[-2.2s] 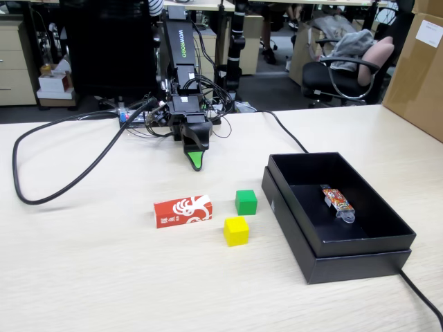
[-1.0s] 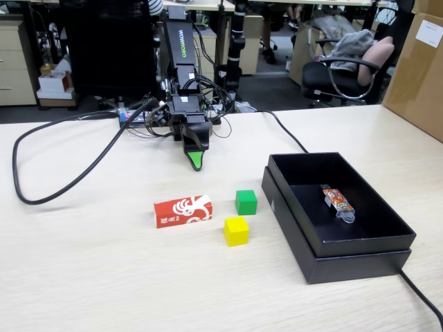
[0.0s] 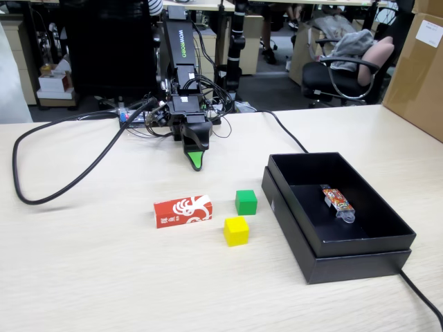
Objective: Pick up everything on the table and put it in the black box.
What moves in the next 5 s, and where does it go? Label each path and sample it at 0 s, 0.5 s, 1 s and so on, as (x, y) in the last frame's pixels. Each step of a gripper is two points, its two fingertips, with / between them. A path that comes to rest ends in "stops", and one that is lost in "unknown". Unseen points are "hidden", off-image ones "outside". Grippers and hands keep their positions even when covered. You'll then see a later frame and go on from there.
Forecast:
green cube: (246, 203) (246, 203) (246, 203) (246, 203) (246, 203) (245, 201) (259, 189) (277, 175) (295, 160) (296, 180) (298, 196)
black robot gripper: (198, 169)/(204, 149) (199, 170)/(206, 149) (217, 146)/(234, 140) (233, 170)/(254, 180) (239, 193)/(259, 212) (241, 197)/(253, 213) (254, 185)/(268, 201) (271, 171)/(288, 185) (288, 156)/(307, 169) (282, 141)/(303, 144) (258, 137)/(278, 137)

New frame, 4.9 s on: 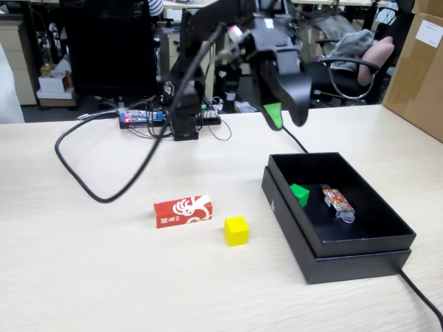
red and white carton: (183, 211) (183, 211) (183, 211) (183, 211) (224, 188) (275, 159) (315, 143) (312, 176) (315, 182) stops
black robot gripper: (278, 129)/(300, 124) (195, 166)/(209, 177) (181, 185)/(193, 200) (175, 199)/(186, 219) (213, 181)/(227, 198) (262, 155)/(280, 168) (302, 141)/(322, 151) (300, 168)/(322, 179) (283, 161)/(314, 167) (231, 181)/(252, 194) (229, 201)/(249, 214)

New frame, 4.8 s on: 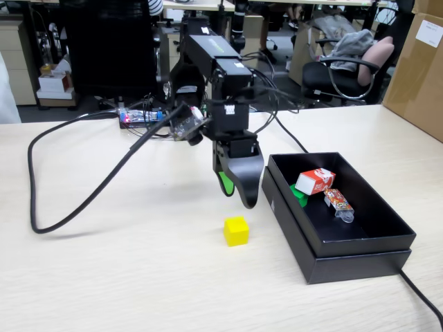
red and white carton: (315, 182) (315, 182) (315, 182) (315, 182) (315, 182) (315, 182) (315, 182) (319, 185) (314, 194) stops
yellow cube: (236, 231) (236, 231) (235, 230) (233, 227) (251, 175) (276, 141) (293, 154) (296, 174) (286, 184) stops
black robot gripper: (229, 195)/(250, 207) (229, 210)/(248, 225) (228, 221)/(243, 238) (226, 223)/(235, 240) (243, 173)/(255, 186) (267, 144)/(281, 153) (285, 154)/(301, 165) (282, 163)/(306, 169) (258, 154)/(282, 156) (203, 178)/(216, 186) (195, 170)/(209, 171)

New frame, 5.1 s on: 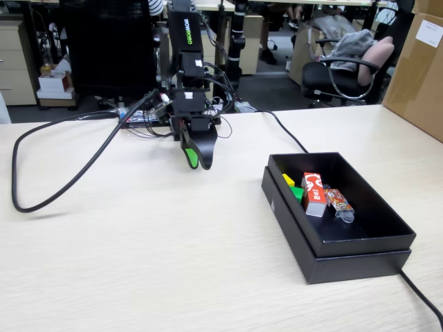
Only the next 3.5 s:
black robot gripper: (194, 168)/(207, 168) (197, 167)/(208, 164) (198, 169)/(208, 158) (197, 169)/(206, 155) stops

